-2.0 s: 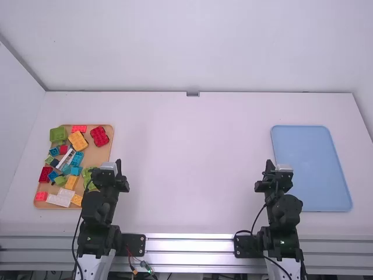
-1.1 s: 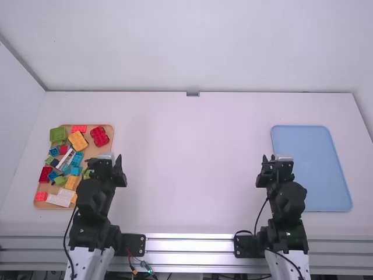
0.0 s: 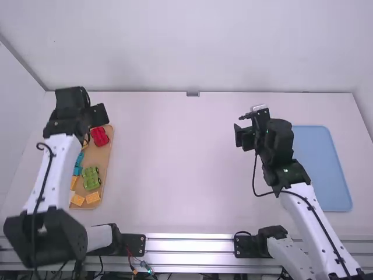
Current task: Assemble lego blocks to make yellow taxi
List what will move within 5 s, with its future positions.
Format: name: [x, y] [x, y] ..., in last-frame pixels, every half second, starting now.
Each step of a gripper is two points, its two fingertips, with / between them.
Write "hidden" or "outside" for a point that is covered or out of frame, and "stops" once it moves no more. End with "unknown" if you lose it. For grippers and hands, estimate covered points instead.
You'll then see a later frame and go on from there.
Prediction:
yellow lego car base: [78, 141] [78, 141] [78, 141] [78, 141] [79, 141] [80, 139] [98, 135] [171, 155] [190, 170] stops
robot's left gripper: [80, 118]/[103, 113] [59, 127]/[82, 115] [63, 140]/[80, 130] [70, 144]/[85, 135] [75, 149]/[89, 141] [75, 145]/[84, 140] [95, 130]/[107, 129] [168, 150]/[172, 160] [186, 162]/[186, 173] [184, 160]/[183, 181] [152, 129]/[166, 147]
robot's right gripper: [235, 125]/[258, 118] [226, 119]/[251, 109] [224, 119]/[249, 109] [222, 120]/[247, 109] [221, 120]/[246, 110] [220, 120]/[245, 109] [220, 119]/[245, 108] [224, 123]/[250, 113] [238, 127]/[266, 119] [235, 125]/[263, 117] [235, 122]/[263, 114]

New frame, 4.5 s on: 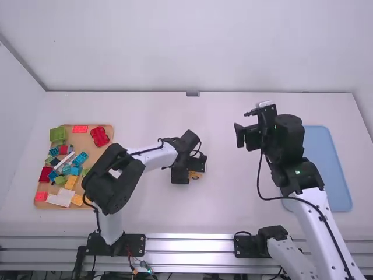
yellow lego brick: [78, 200] [78, 200] [78, 200] [78, 200] [78, 200] [78, 200] [78, 199] [76, 197] [75, 194] [122, 161] [169, 127]
robot's left gripper: [184, 160]/[183, 181] [152, 129]/[166, 147] [76, 162]/[96, 147] [69, 199]/[81, 177] [69, 207]/[77, 191] [72, 208]/[80, 194] [78, 205]/[83, 194] [80, 204]/[85, 195] [78, 198]/[80, 195] [97, 134]/[100, 132] [175, 119]/[177, 122]
robot's right gripper: [235, 125]/[263, 117] [235, 122]/[263, 114] [232, 118]/[259, 110] [230, 114]/[256, 107] [230, 114]/[256, 107] [226, 114]/[252, 106] [226, 114]/[251, 106] [225, 114]/[251, 107] [223, 115]/[248, 106] [204, 116]/[221, 101] [196, 125]/[199, 105]

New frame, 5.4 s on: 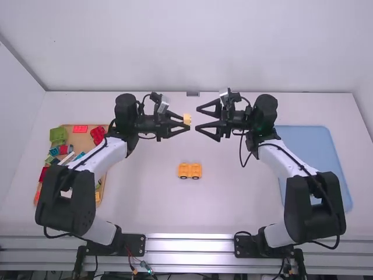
yellow lego brick: [187, 120] [190, 123] [192, 124] [193, 121] [216, 130] hidden hidden hidden hidden [219, 173] [219, 173]
robot's left gripper: [188, 122]/[189, 126] [193, 127]/[193, 131] [193, 128]/[193, 132] [194, 121]/[192, 140] [175, 126]/[189, 134] [146, 122]/[168, 124] [136, 118]/[159, 124] [130, 122]/[154, 128] [125, 128]/[150, 131] [164, 141]/[174, 164] [181, 153]/[181, 176]
robot's right gripper: [196, 128]/[197, 110] [191, 131]/[190, 116] [190, 128]/[190, 118] [190, 123]/[190, 118] [215, 122]/[219, 122] [214, 154]/[217, 150] [212, 166]/[214, 161] [215, 174]/[216, 169] [212, 181]/[217, 161] [217, 174]/[224, 152] [216, 183]/[223, 161]

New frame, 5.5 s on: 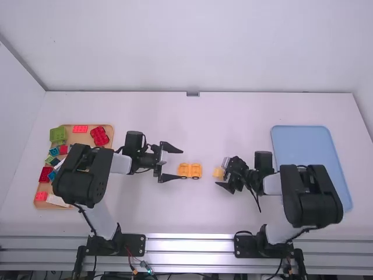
yellow lego brick: [219, 173] [219, 173] [218, 173] [212, 172] [203, 171] [196, 169] stops
robot's left gripper: [183, 153]/[181, 177] [183, 153]/[181, 177] [183, 153]/[181, 177] [186, 157]/[185, 181] [188, 161]/[188, 182] [189, 162]/[189, 179] stops
robot's right gripper: [216, 182]/[223, 162] [216, 181]/[220, 166] [218, 177]/[219, 171] [216, 169]/[218, 163] [200, 171]/[201, 164] [197, 172]/[197, 166] [197, 172]/[197, 166] [197, 171]/[197, 165] [197, 174]/[196, 162] [197, 164]/[197, 164] [192, 168]/[192, 168]

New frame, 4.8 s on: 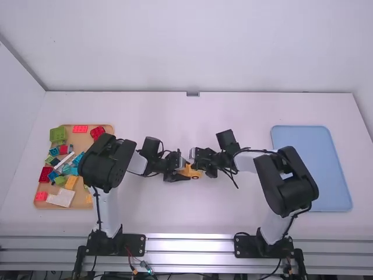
robot's left gripper: [190, 165]/[190, 177] [189, 163]/[189, 175] [191, 164]/[190, 176] [182, 157]/[185, 177] [109, 154]/[127, 144] [88, 202]/[87, 175] [86, 202]/[88, 183] [86, 201]/[89, 188] [89, 204]/[92, 191] [93, 205]/[95, 192] [97, 201]/[99, 189]
robot's right gripper: [192, 167]/[192, 167] [192, 166]/[192, 166] [200, 159]/[205, 135] [203, 156]/[211, 133] [199, 148]/[209, 125] stops

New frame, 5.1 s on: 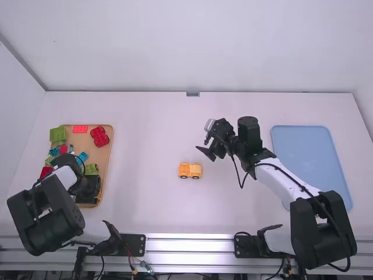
yellow lego brick: [93, 198] [93, 197] [93, 196] [97, 168] [130, 133] [176, 130] [185, 135] [185, 135] [185, 135] [184, 137] [183, 140]
robot's left gripper: [97, 201]/[99, 189] [98, 200]/[101, 189] [99, 198]/[100, 192] [93, 175]/[94, 169] [128, 129]/[132, 127] [183, 133]/[184, 137] [188, 138]/[189, 142] [188, 138]/[189, 142] [188, 132]/[189, 147] [178, 131]/[189, 143] [153, 122]/[173, 130]
robot's right gripper: [197, 146]/[208, 124] [196, 146]/[208, 124] [196, 146]/[208, 124] [193, 143]/[205, 122] [187, 135]/[198, 116] [201, 140]/[204, 120] [190, 142]/[188, 126] [184, 139]/[182, 131] [182, 137]/[182, 132] [193, 120]/[194, 116] [196, 134]/[201, 132]

